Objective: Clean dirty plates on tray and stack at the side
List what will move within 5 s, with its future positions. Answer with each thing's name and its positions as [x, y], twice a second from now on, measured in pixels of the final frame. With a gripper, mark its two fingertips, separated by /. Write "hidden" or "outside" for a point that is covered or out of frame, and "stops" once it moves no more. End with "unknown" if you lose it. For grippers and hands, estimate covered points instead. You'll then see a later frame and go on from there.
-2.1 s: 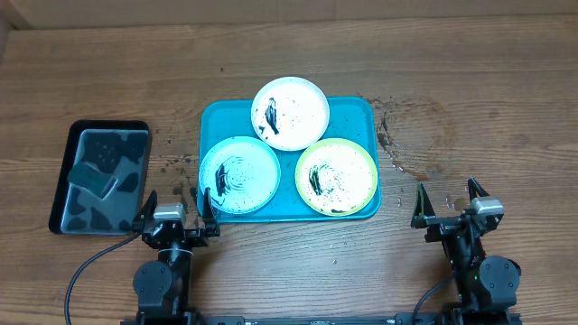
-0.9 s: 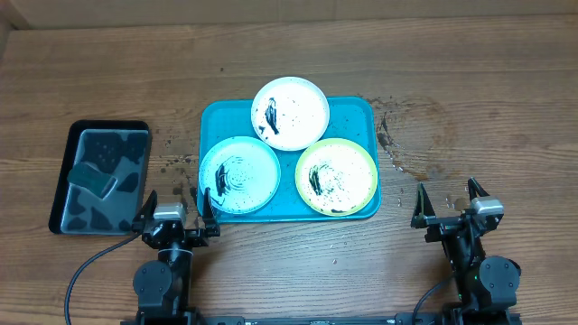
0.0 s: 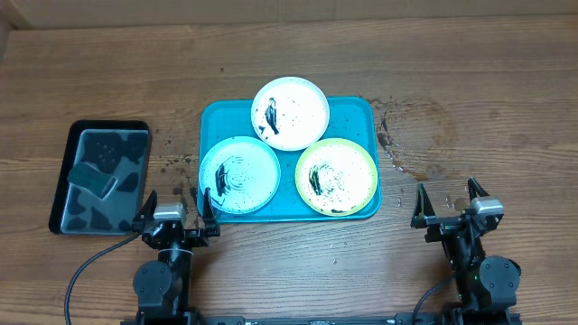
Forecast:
robot's left gripper: [154, 194]/[203, 190] [174, 189]/[219, 192] [184, 174]/[231, 194] [162, 139]/[212, 134] [94, 170]/[127, 134] [83, 199]/[105, 161] [80, 203]/[102, 168] [100, 193]/[115, 172] [89, 199]/[111, 170] [99, 184]/[99, 183] [84, 196]/[107, 162]

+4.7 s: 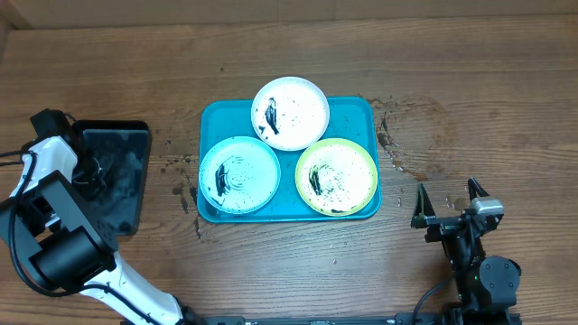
green sponge: [88, 181] [91, 183] [92, 183] [93, 184] [94, 184] [97, 184] [101, 183] [102, 181] [102, 182] [106, 188] [105, 192]
robot's left gripper: [99, 185]/[99, 184] [80, 190]/[102, 156] [69, 190]/[92, 156] [72, 184]/[87, 164] [75, 182]/[84, 169] [89, 184]/[90, 183] [95, 202]/[118, 171] [114, 194]/[115, 193] [95, 196]/[118, 163] [93, 174]/[97, 168] [93, 206]/[119, 174]

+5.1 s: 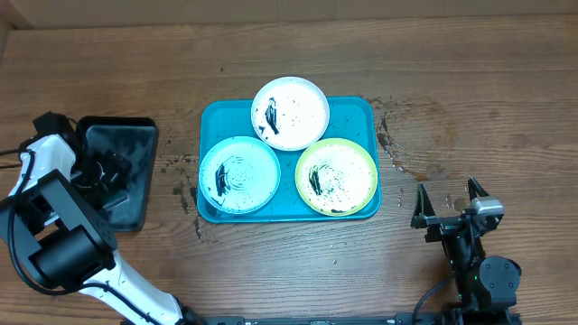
green sponge: [106, 193] [101, 190] [104, 188] [94, 173] [85, 159] [99, 161] [113, 163] [113, 169] [110, 177] [154, 177] [198, 178]
robot's left gripper: [96, 210]/[122, 177] [112, 198]/[113, 198] [89, 201]/[114, 169] [102, 187]/[102, 186] [79, 152]/[80, 151] [104, 169]/[104, 169] [93, 141]/[93, 141] [81, 143]/[81, 143] [103, 171]/[103, 171] [123, 122]/[123, 122] [236, 163]/[237, 163]

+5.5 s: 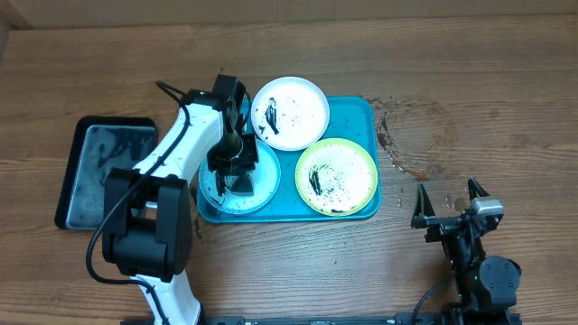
robot's left gripper: [236, 173]/[248, 170] [221, 132]/[234, 127] [175, 119]/[217, 101] [179, 130]/[222, 112] stops
robot's right gripper: [420, 183]/[469, 179] [420, 183]/[469, 179] [420, 183]/[469, 179] [399, 189]/[445, 171] [410, 186]/[460, 148] [364, 100]/[384, 93] [296, 158]/[328, 165] [278, 137]/[300, 139] [277, 161]/[294, 161] [275, 170]/[290, 170] [277, 174]/[291, 175]

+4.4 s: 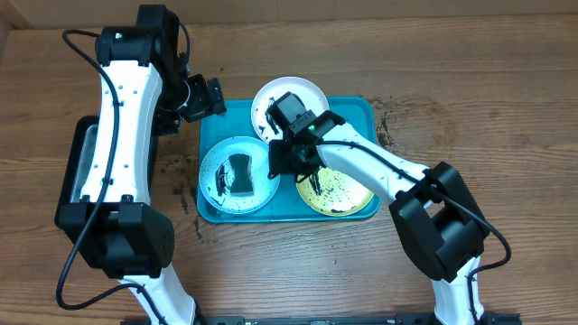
green sponge: [241, 174] [241, 174] [241, 174] [241, 176] [242, 177] [242, 178] [242, 179] [235, 183] [238, 177] [236, 173] [215, 184]
robot's left gripper: [180, 131]/[222, 114] [180, 130]/[222, 114] [182, 132]/[219, 118] [206, 149]/[219, 144] [228, 171]/[246, 164] [228, 179]/[246, 174] [236, 178]/[244, 176] [226, 183]/[226, 183] [219, 158]/[219, 158] [232, 169]/[233, 169] [198, 176]/[198, 176]
robot's right gripper: [273, 170]/[289, 170] [278, 174]/[292, 174] [274, 180]/[282, 180] [280, 178]/[280, 178] stops

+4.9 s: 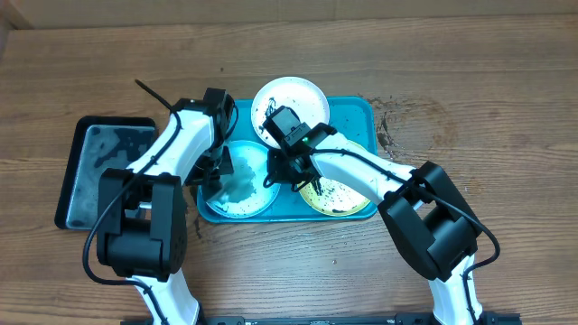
green sponge: [211, 183] [231, 187] [229, 184] [193, 161] [144, 148] [119, 156] [118, 156] [119, 156] [121, 155] [123, 155] [129, 152]
light blue plate: [240, 179] [242, 177] [244, 176] [249, 161] [255, 139] [225, 126] [226, 129] [272, 129] [347, 125] [422, 122] [437, 121]
robot's left gripper: [201, 183]/[201, 183] [234, 166]/[234, 166] [216, 189]/[216, 189] [193, 136]/[193, 136] [123, 143]/[123, 142] [106, 151]/[106, 151] [106, 151]/[107, 151] [107, 151]/[107, 151] [108, 150]/[108, 150] [109, 148]/[110, 148] [112, 146]/[112, 146]
robot's right gripper: [281, 178]/[281, 178] [285, 175]/[285, 175] [285, 176]/[285, 176] [283, 164]/[283, 164] [292, 112]/[292, 112] [244, 111]/[244, 111] [243, 107]/[243, 107] [282, 121]/[282, 121] [397, 104]/[397, 104] [471, 140]/[472, 140] [435, 130]/[455, 142]

